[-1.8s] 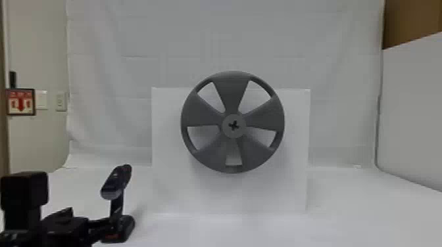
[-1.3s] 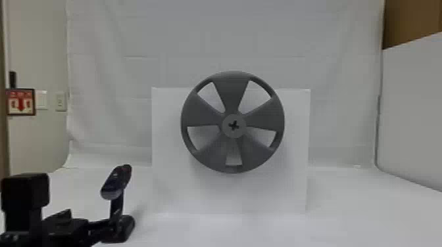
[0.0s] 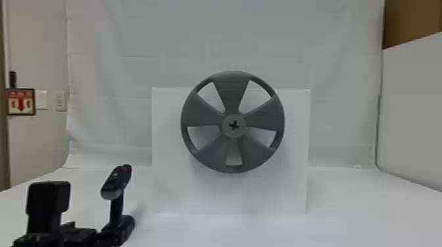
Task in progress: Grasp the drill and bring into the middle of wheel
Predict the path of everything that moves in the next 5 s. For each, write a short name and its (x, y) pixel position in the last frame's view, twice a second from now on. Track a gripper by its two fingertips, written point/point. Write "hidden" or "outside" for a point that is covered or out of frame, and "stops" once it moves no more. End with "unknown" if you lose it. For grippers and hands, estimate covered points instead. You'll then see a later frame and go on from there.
dark blue cordless drill: (118, 202) (118, 202) (118, 202) (118, 202) (118, 202) (118, 202) (118, 202) (120, 202) (119, 203) (115, 195) (125, 181)
robot's left gripper: (79, 225)/(125, 227) (88, 227)/(132, 230) (102, 215)/(143, 216) (104, 210)/(145, 210) (103, 207)/(144, 207) (102, 209)/(141, 208) (108, 206)/(138, 204) (120, 205)/(129, 205) (119, 207)/(129, 206) (110, 197)/(120, 197) (125, 182)/(136, 183)

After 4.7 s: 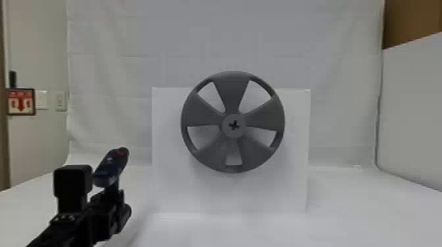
dark blue cordless drill: (113, 190) (134, 175) (161, 175) (191, 174) (213, 173) (221, 172) (221, 170) (219, 169) stops
robot's left gripper: (112, 191)/(122, 191) (134, 176)/(146, 178) (163, 176)/(174, 178) (193, 172)/(204, 176) (216, 174)/(228, 178) (224, 174)/(235, 177) (223, 170)/(233, 173) (221, 168)/(232, 171) (219, 168)/(229, 171) stops

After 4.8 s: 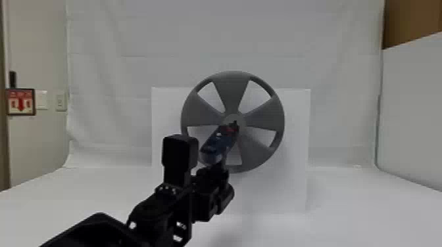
dark blue cordless drill: (217, 168) (216, 168) (216, 168) (210, 171) (196, 179) (181, 189) (173, 199) (171, 202) (171, 204) (169, 207) (166, 208)
robot's left gripper: (219, 169)/(229, 172) (217, 169)/(228, 171) (218, 169)/(228, 172) (217, 168)/(227, 171) (213, 171)/(223, 174) (182, 192)/(192, 193) (172, 201)/(181, 201) (171, 203)/(181, 203) (170, 205)/(180, 205) (170, 207)/(179, 208) (155, 209)/(187, 210)

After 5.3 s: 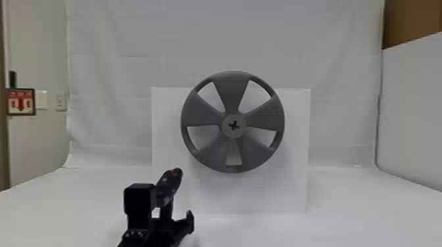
robot's left gripper: (149, 212)/(191, 214) (141, 207)/(180, 213) (118, 208)/(153, 217) (79, 209)/(118, 214) (60, 206)/(107, 205) (65, 201)/(111, 201) (63, 202)/(108, 203) stops

